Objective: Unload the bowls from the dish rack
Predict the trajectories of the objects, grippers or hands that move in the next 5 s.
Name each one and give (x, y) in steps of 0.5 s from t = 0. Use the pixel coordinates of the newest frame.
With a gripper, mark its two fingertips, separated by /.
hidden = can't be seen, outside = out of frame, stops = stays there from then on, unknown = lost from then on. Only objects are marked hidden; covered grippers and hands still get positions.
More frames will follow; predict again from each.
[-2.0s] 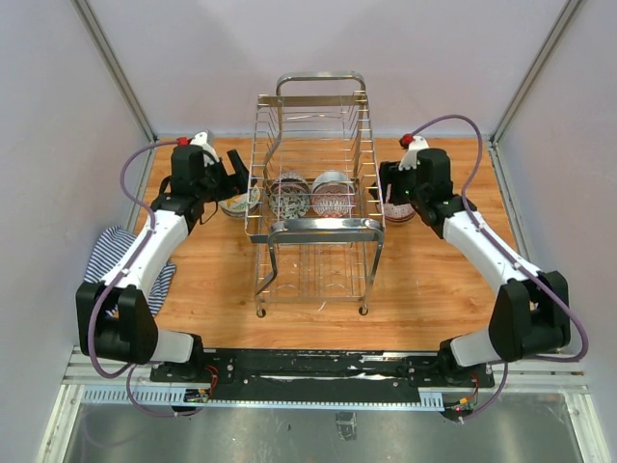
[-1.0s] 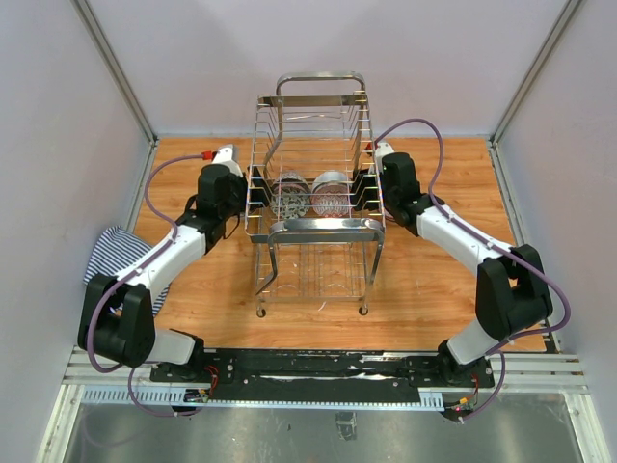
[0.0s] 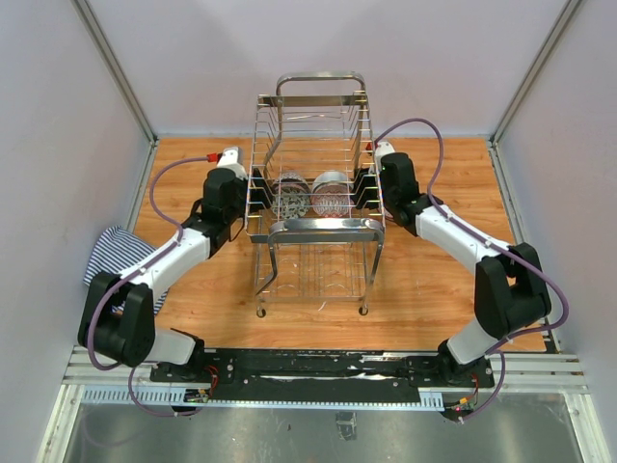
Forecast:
robot's left gripper: (257, 192)/(274, 189) (261, 199)/(276, 198) (261, 197)/(274, 196) (263, 196)/(274, 196) (264, 202)/(275, 201) (266, 200)/(276, 200) (269, 199)/(277, 199) stops
robot's right gripper: (351, 195)/(366, 192) (352, 194)/(365, 191) (351, 193)/(364, 190) (347, 195)/(359, 191) (347, 196)/(359, 193) (347, 198)/(359, 195) (348, 198)/(360, 194) (347, 199)/(358, 196) (349, 200)/(356, 198) stops

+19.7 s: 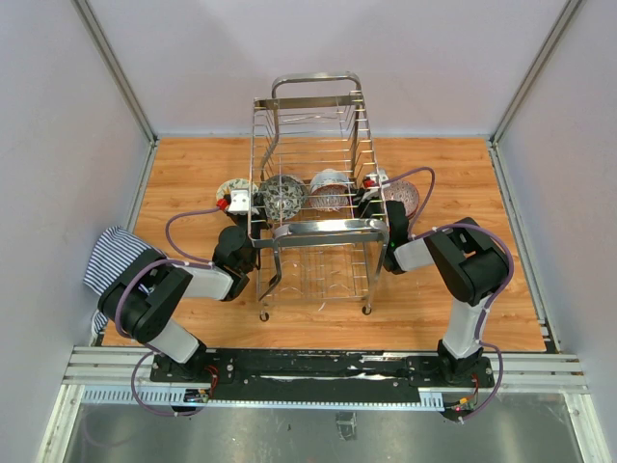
green leaf-patterned bowl: (281, 197) (276, 197) (271, 197) (266, 198) (263, 198) (256, 194) (248, 185) (245, 186) (241, 191) stops
robot's left gripper: (261, 193)/(262, 193) (255, 191)/(256, 191) (249, 195)/(250, 195) (245, 196)/(246, 196) (244, 198)/(245, 197) (238, 195)/(240, 195) (224, 182)/(226, 181) (225, 188)/(227, 188) (221, 193)/(222, 192) stops
robot's right gripper: (345, 189)/(347, 188) (345, 189)/(347, 189) (346, 191)/(348, 190) (347, 193)/(349, 192) (348, 175)/(356, 173) (362, 175)/(374, 173) (374, 184)/(398, 182) (392, 187)/(420, 188) stops

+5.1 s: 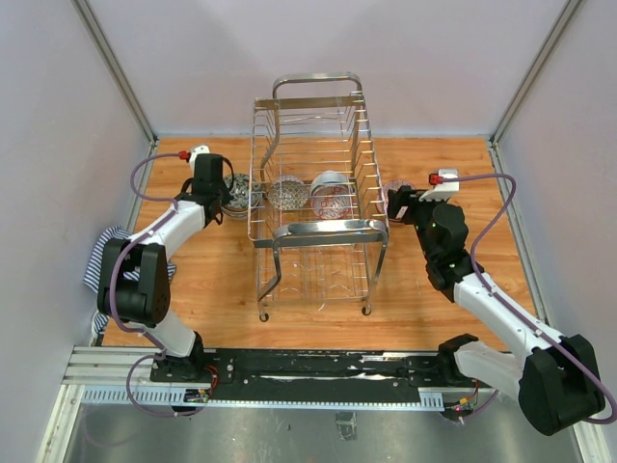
robot's left gripper: (218, 195)/(220, 194) (209, 198)/(227, 190) (208, 181)/(228, 174) (242, 176)/(260, 177) (255, 178)/(270, 180) (260, 181)/(275, 185) (265, 188)/(279, 192) (270, 187)/(279, 189) (272, 187)/(275, 188) (272, 190)/(273, 190) (272, 192)/(273, 193)

